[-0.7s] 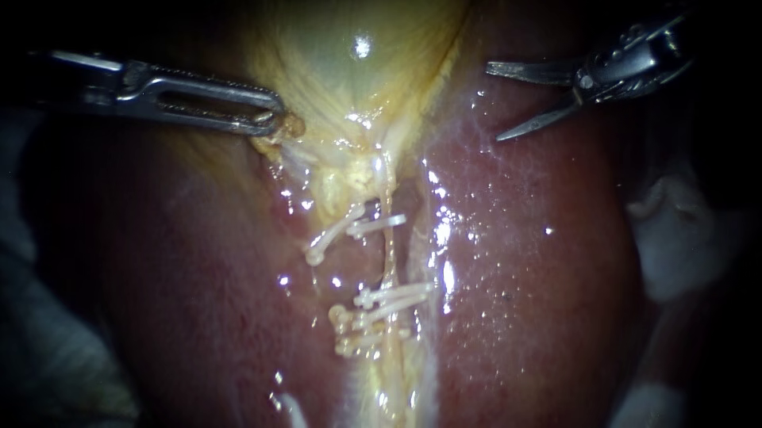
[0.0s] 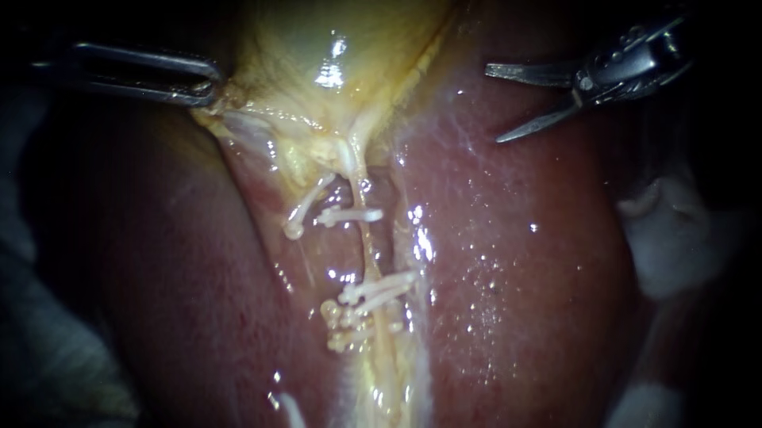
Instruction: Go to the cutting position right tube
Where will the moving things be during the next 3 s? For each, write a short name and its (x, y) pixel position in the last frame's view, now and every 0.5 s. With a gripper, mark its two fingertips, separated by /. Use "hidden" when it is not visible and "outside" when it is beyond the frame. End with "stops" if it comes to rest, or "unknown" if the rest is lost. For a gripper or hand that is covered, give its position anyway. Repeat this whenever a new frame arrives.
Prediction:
right gripper: (486, 69)/(497, 140) (442, 136)/(448, 201) (398, 214)/(388, 277) (358, 239)/(355, 297) (323, 248)/(328, 303) (307, 256)/(318, 311) (299, 255)/(316, 311)

